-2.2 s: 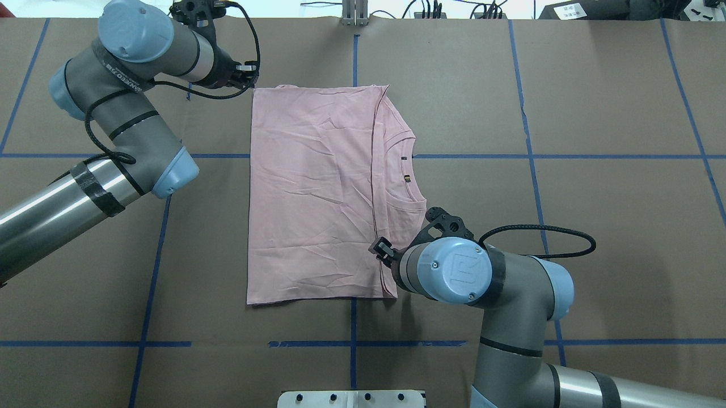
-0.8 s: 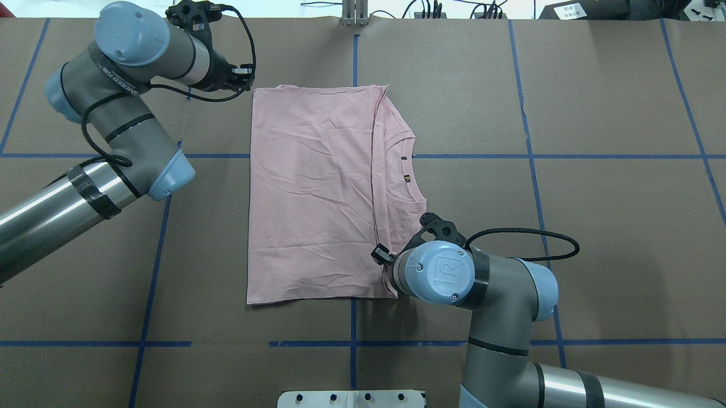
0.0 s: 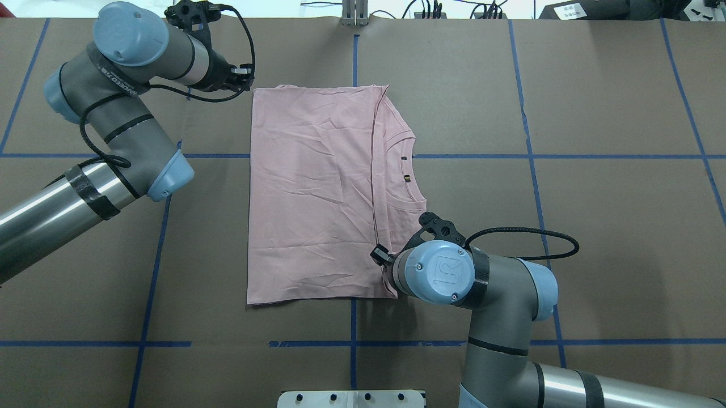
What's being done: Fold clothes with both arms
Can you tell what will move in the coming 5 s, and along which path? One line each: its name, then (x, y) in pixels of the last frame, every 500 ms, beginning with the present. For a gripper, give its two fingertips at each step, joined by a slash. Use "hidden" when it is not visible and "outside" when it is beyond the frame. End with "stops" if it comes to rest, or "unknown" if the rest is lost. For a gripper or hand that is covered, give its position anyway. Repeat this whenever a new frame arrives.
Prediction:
pink t-shirt: (329, 194) (329, 194) (329, 194) (330, 195) (331, 198) (332, 200) (332, 201) (332, 201) (333, 202) (350, 223) (359, 223)
robot's left gripper: (238, 87)/(248, 86) (237, 88)/(248, 86) (238, 87)/(249, 86) (242, 167)/(254, 162) (247, 267)/(264, 260) (249, 301)/(269, 292) (248, 312)/(268, 303) (249, 313)/(265, 305) (261, 309)/(261, 309) (265, 310)/(265, 310) (272, 228)/(273, 228)
robot's right gripper: (387, 267)/(400, 278) (393, 270)/(393, 271) (392, 269)/(392, 269) (395, 271)/(395, 271) (397, 274)/(397, 274) (398, 276)/(398, 276) (398, 277)/(398, 277) (397, 277)/(398, 277) (398, 277)/(398, 277) (418, 314)/(418, 314) (423, 268)/(424, 269)

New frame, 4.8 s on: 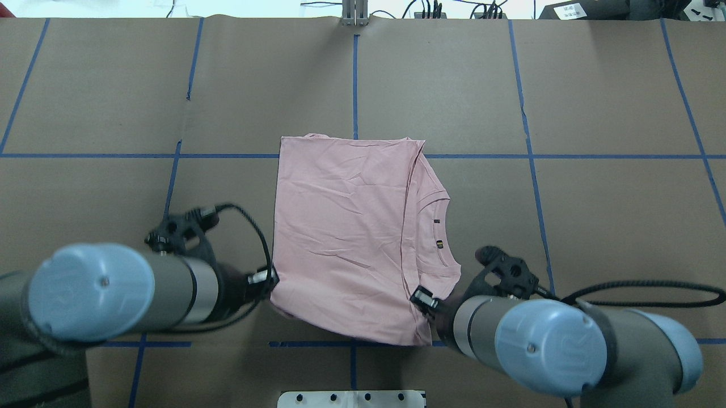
pink t-shirt: (360, 237) (359, 207) (358, 198) (357, 192) stops
robot's left gripper: (266, 292)/(267, 292) (277, 176)/(278, 175) (285, 148)/(285, 148) (288, 139)/(289, 139) (252, 91)/(273, 88) (210, 72)/(249, 71) (75, 52)/(114, 60) outside outside outside outside
robot's right gripper: (426, 312)/(427, 313) (422, 207)/(423, 208) (416, 158)/(416, 158) (412, 145)/(413, 146) (416, 91)/(438, 104) (466, 70)/(501, 86) (599, 69)/(636, 80) outside outside outside outside

